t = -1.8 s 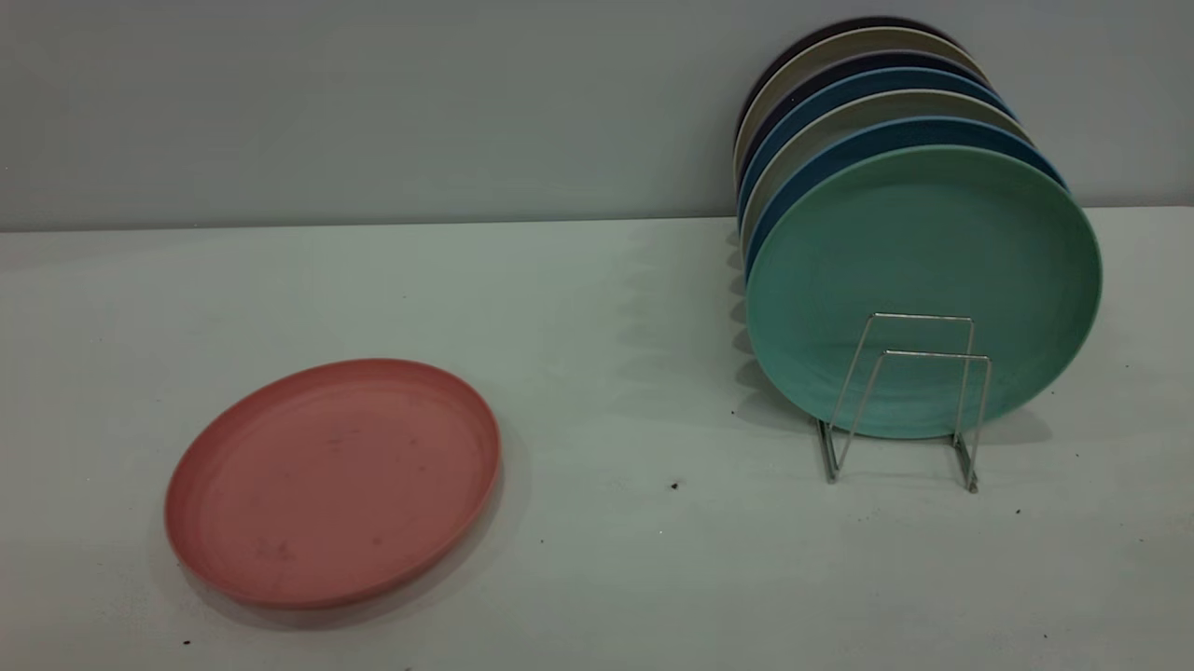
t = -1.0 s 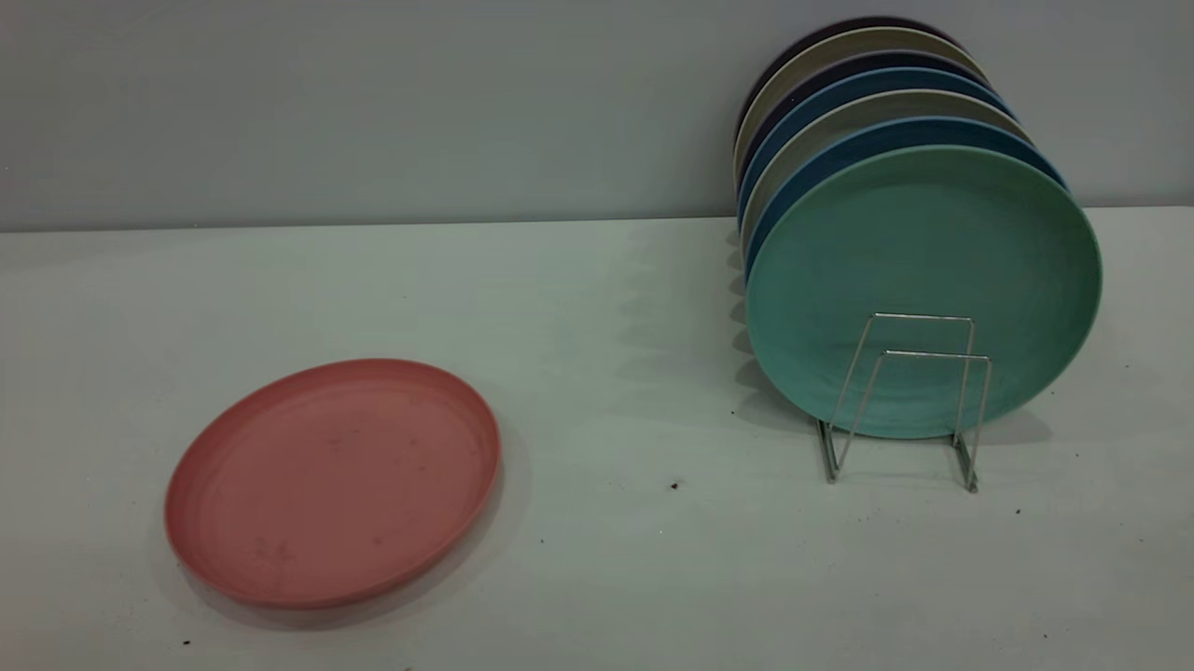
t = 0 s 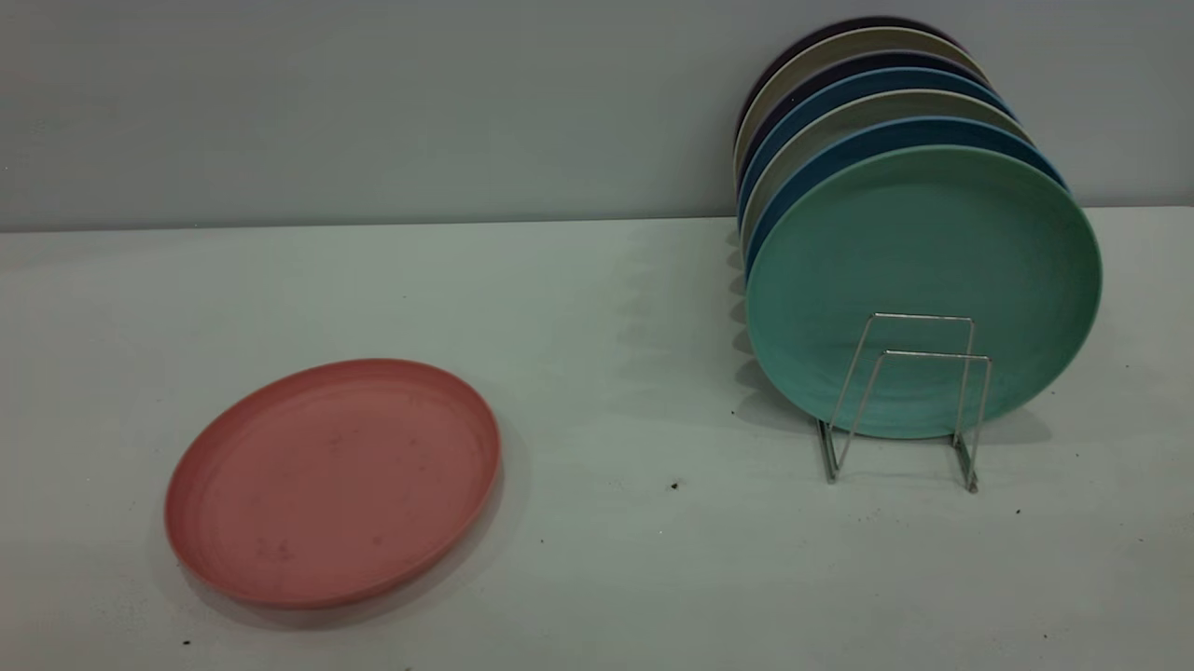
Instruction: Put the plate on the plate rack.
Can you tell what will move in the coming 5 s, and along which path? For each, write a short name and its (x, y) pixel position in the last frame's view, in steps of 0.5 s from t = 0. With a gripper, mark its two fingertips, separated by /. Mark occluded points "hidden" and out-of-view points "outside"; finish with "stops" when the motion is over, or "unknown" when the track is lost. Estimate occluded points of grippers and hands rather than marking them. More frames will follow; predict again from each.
robot's left gripper: outside outside outside outside outside outside/(56, 380) (63, 453)/(120, 429) (109, 500)/(162, 472) (138, 518)/(188, 487) (183, 511)/(226, 477) (189, 533)/(232, 498)

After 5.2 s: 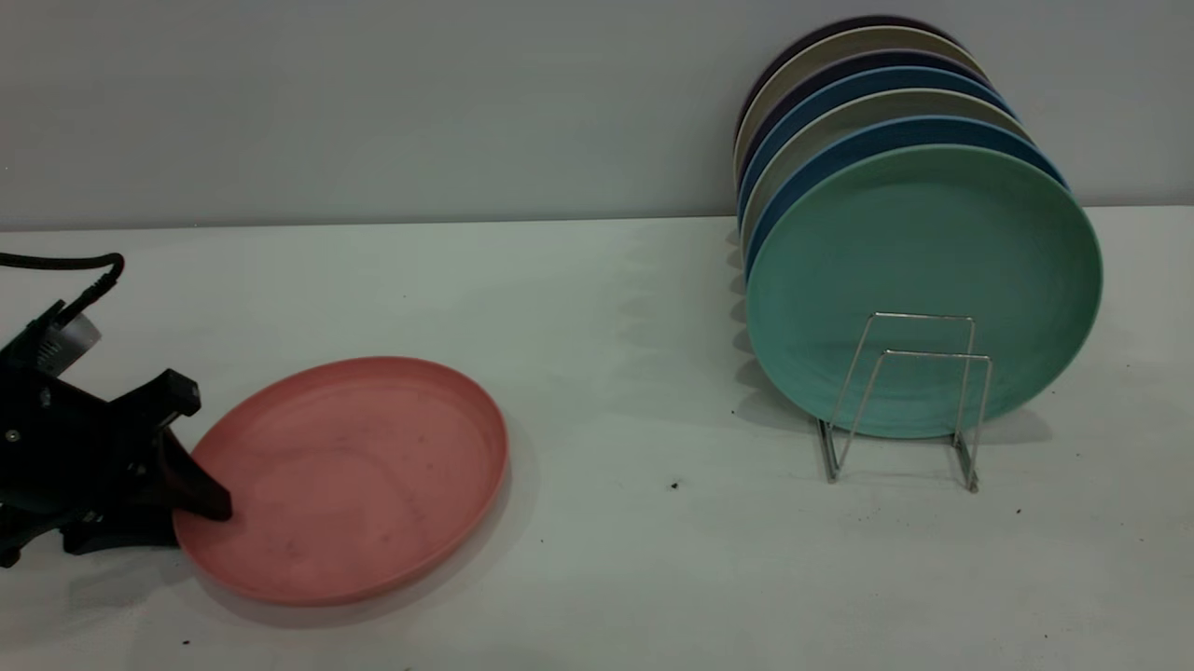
pink plate: (341, 481) (350, 468) (369, 436) (418, 413) (468, 390) (535, 364) (593, 349) (619, 344) (640, 334) (660, 323) (720, 330)
robot's left gripper: (195, 526)/(226, 501) (209, 515)/(210, 514) (227, 409)/(229, 408) (247, 350)/(248, 350) (303, 346)/(305, 345) (400, 326)/(401, 326) (458, 314)/(459, 314) (474, 311)/(475, 311) (492, 300)/(493, 300) (499, 292)/(501, 291) (431, 262)/(450, 232)
robot's right gripper: outside outside outside (1147, 171)/(1192, 187) (987, 204)/(1028, 225) (909, 287)/(947, 306) (885, 280)/(922, 298) (837, 306)/(873, 321) (708, 340)/(745, 352) (723, 350)/(733, 354) (804, 353)/(813, 355)

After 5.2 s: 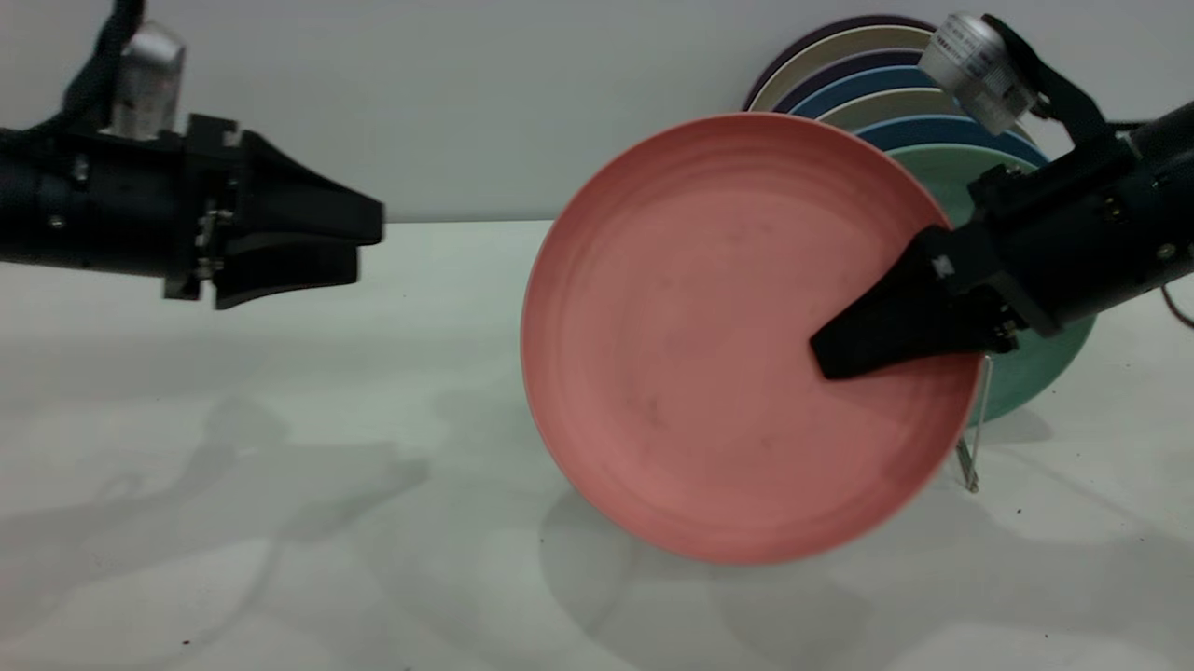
pink plate: (752, 337) (846, 390) (915, 356) (929, 332) (943, 308) (951, 239) (964, 166) (960, 163) (970, 154) (949, 143) (976, 167)
robot's left gripper: (357, 264)/(378, 224) (330, 306)/(352, 270) (330, 305)/(352, 269) (329, 306)/(351, 271) (325, 309)/(350, 275) (324, 318)/(349, 283) (323, 324)/(347, 291) (323, 327)/(347, 293) stops
robot's right gripper: (825, 356)/(833, 357) (920, 382)/(925, 375) (985, 343)/(988, 331) (1017, 327)/(1014, 311) (1027, 306)/(1024, 289) (1029, 204)/(1029, 189) (1030, 135)/(1030, 121) (1019, 137)/(1019, 123) (1043, 132)/(1043, 118) (1008, 121)/(1009, 108) (1038, 138)/(1039, 125)

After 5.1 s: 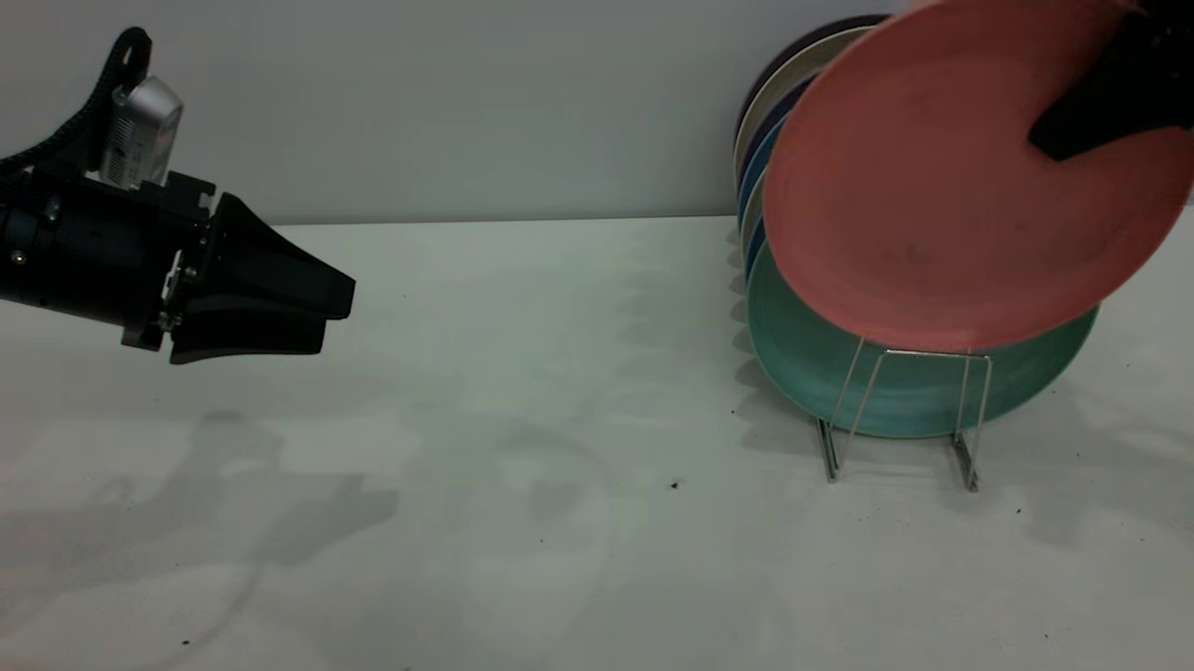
pink plate: (981, 172) (976, 193) (976, 194) (967, 184) (963, 180) (963, 183) (963, 184) (988, 247) (985, 264) (975, 277) (974, 310)
robot's left gripper: (321, 336)/(345, 301) (321, 337)/(345, 301) (321, 336)/(346, 301) (336, 322)/(353, 274) (338, 314)/(354, 267) stops
robot's right gripper: (1040, 146)/(1040, 134) (1034, 171)/(1034, 158) (1034, 172)/(1033, 159) (1027, 165)/(1027, 152) (1022, 160)/(1022, 148) (1020, 163)/(1020, 151) (1018, 165)/(1017, 150) (1014, 179)/(1012, 152) (1011, 186)/(1007, 159) (990, 164)/(988, 139) (963, 172)/(960, 137)

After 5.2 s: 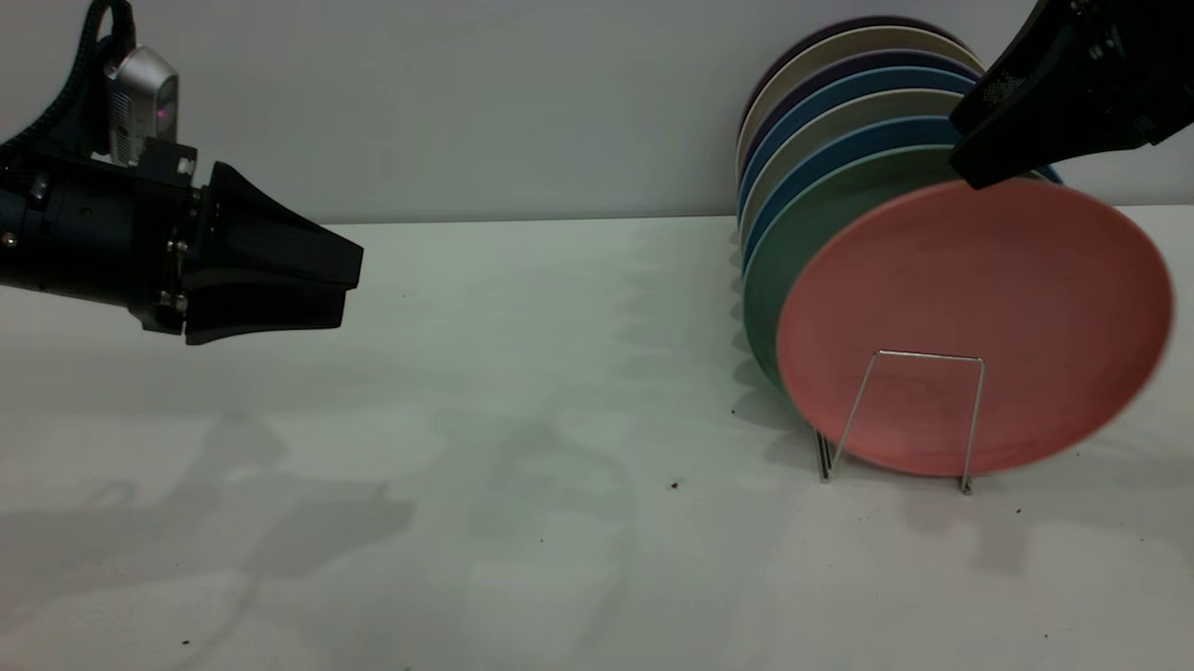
pink plate: (974, 326) (959, 328) (944, 329) (933, 330) stops
robot's left gripper: (339, 311)/(353, 272) (340, 304)/(354, 265) (229, 247)/(270, 222) outside outside outside outside outside outside outside outside
robot's right gripper: (963, 172)/(960, 136) (959, 157)/(969, 136) (1035, 156)/(1080, 169) outside outside outside outside outside outside outside outside

